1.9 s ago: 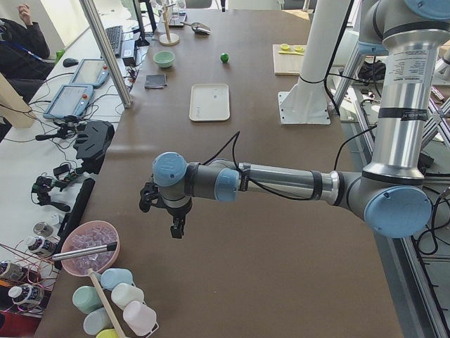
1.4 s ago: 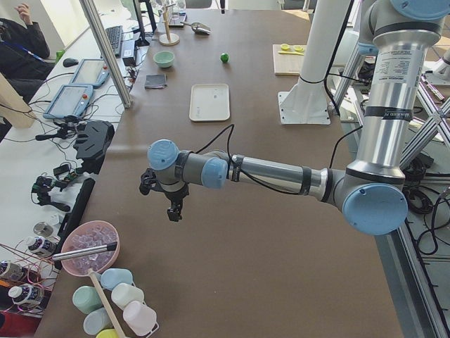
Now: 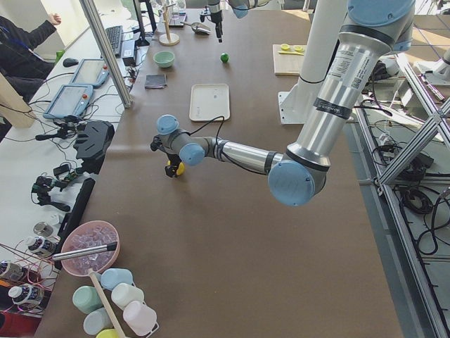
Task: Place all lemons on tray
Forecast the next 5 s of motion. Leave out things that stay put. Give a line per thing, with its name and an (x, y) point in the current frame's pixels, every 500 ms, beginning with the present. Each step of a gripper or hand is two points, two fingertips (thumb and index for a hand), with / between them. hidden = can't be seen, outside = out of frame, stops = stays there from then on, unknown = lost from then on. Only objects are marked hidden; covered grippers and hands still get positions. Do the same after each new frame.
yellow lemon: (178, 168) (178, 168) (178, 168) (178, 167) (178, 166) (185, 154) (194, 136) (200, 118) (205, 108) stops
left gripper: (170, 177)/(175, 171) (168, 174)/(173, 169) (166, 172)/(171, 168) (167, 171)/(174, 166) (169, 172)/(179, 165) (180, 161)/(186, 153) (195, 144)/(194, 135) (203, 125)/(201, 116) (204, 116)/(203, 108) (198, 122)/(198, 115) (192, 128)/(193, 122)

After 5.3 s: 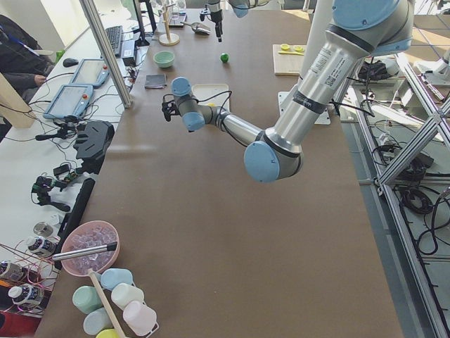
green lime: (224, 58) (224, 58) (224, 58) (224, 58) (224, 58) (224, 58) (224, 58) (225, 58) (225, 58) (224, 64) (224, 70)
left gripper: (189, 131)/(191, 126) (178, 149)/(180, 144) (167, 167)/(169, 163) (160, 180)/(161, 175) (160, 180)/(161, 176) (160, 181)/(161, 177) stops
right gripper: (220, 42)/(220, 39) (219, 45)/(223, 40) (218, 47)/(226, 42) (217, 49)/(229, 44) (218, 51)/(229, 46) (219, 55)/(231, 50) (220, 58)/(232, 55) (221, 60)/(231, 57) (221, 61)/(229, 58) (221, 67)/(228, 64) (221, 74)/(227, 71)

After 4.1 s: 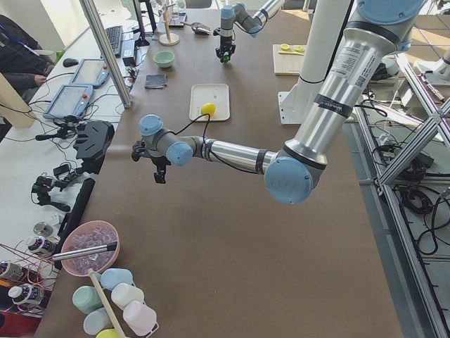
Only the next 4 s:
green lime: (225, 58) (224, 64) (223, 71) (222, 77) (221, 84) stops
left gripper: (160, 183)/(162, 179) (160, 184)/(162, 179) (160, 184)/(162, 180) (160, 184)/(162, 180) (160, 184)/(162, 180) (154, 188)/(156, 184) (149, 207)/(152, 203) (146, 235)/(151, 230) (143, 263)/(149, 257)
right gripper: (221, 61)/(229, 58) (221, 68)/(228, 65) (220, 74)/(227, 71) (219, 80)/(226, 77) (217, 85)/(223, 79) (208, 71)/(214, 65) outside outside outside
person's left hand: outside outside outside outside (53, 37)/(59, 39) (21, 24)/(22, 27) outside outside outside
person's right hand: (44, 76)/(46, 79) (44, 76)/(46, 79) (44, 76)/(46, 79) (44, 76)/(46, 79) (44, 76)/(46, 79) (44, 76)/(46, 79) (46, 73)/(49, 75) (49, 67)/(53, 69) (53, 61)/(57, 63)

